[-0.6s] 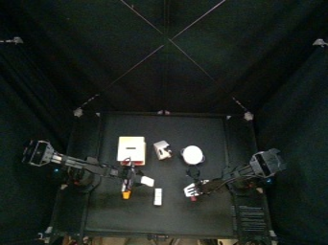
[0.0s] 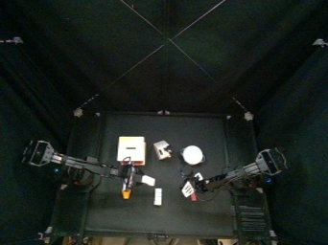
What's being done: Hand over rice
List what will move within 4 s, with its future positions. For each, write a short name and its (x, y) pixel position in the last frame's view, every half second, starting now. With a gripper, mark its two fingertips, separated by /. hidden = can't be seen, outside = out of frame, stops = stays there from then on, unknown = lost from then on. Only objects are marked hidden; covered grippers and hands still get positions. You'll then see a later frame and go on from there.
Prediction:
right gripper: (179, 187)/(186, 175) (171, 187)/(176, 175) (162, 187)/(166, 175) (157, 188)/(160, 174) (156, 188)/(160, 174) (155, 189)/(159, 174) (155, 189)/(158, 173) (153, 188)/(157, 173) (152, 187)/(155, 173)

